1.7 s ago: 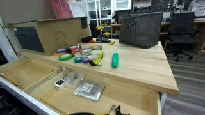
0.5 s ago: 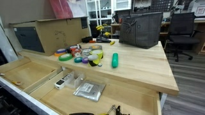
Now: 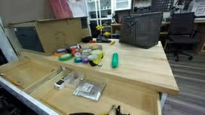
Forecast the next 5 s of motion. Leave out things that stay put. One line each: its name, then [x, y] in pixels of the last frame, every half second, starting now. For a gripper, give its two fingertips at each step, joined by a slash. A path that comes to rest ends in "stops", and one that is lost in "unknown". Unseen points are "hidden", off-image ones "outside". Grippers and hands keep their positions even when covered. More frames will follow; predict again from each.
gripper: outside outside outside outside [2, 55]/[3, 55] outside/[2, 70] outside/[0, 73] outside/[0, 73] outside/[0, 73] [12, 71]/[14, 71] [33, 70]/[30, 72]

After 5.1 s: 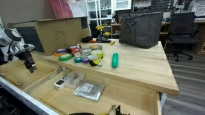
gripper: [35, 70]/[33, 72] [41, 66]/[37, 70] [44, 64]/[37, 69] [48, 62]/[39, 68] [50, 60]/[44, 67] [49, 60]/[44, 68] [48, 61]/[43, 68] [48, 64]/[43, 71] [49, 66]/[45, 74] [49, 66]/[47, 72] [52, 67]/[51, 69]

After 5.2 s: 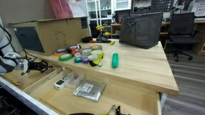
small red tape roll: [53, 72] [53, 72] [53, 72] [53, 72] [53, 72] [53, 72] [53, 72] [53, 72] [48, 74] [41, 77] [41, 77]
gripper: [52, 67]/[52, 67] [52, 67]/[52, 67] [53, 68]/[53, 68] [54, 69]/[54, 69] [55, 69]/[55, 70] [55, 69]/[55, 69] [55, 69]/[55, 69] [52, 70]/[52, 70] [48, 72]/[48, 72] [40, 75]/[40, 75] [32, 75]/[32, 77]

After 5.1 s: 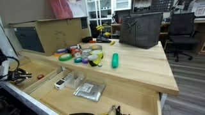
gripper: [31, 75]/[31, 77] [32, 65]/[29, 73] [43, 57]/[36, 65] [41, 68]/[30, 73] [29, 69]/[18, 71] [36, 65]/[26, 65] [39, 65]/[30, 66] [46, 67]/[37, 70] [49, 70]/[40, 75] [50, 70]/[41, 76] [50, 71]/[43, 77]

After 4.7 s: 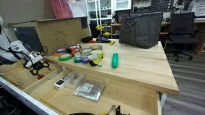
small red tape roll: [41, 77] [43, 76] [45, 75] [44, 76] [41, 76] [37, 75] [36, 71] [35, 66] [34, 57] [32, 44] [29, 37]
gripper: [50, 70]/[41, 76] [50, 71]/[44, 76] [48, 73]/[47, 75] [48, 74]/[46, 75] [45, 77]/[43, 78] [39, 73]/[38, 75] [37, 69]/[36, 70] [39, 65]/[38, 66] [36, 57]/[35, 58] [33, 43]/[31, 43] [33, 34]/[32, 35]

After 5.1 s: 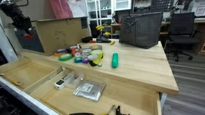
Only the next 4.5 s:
small red tape roll: [29, 36] [30, 36] [31, 37] [41, 37] [50, 41] [55, 45] [57, 46] [59, 46] [62, 47] [65, 49]
gripper: [33, 34]/[31, 35] [34, 34]/[32, 35] [34, 35]/[32, 36] [42, 35]/[41, 36] [54, 41]/[53, 41] [58, 46]/[57, 46] [58, 46]/[57, 47] [65, 43]/[63, 44] [74, 46]/[72, 46] [69, 49]/[67, 49]

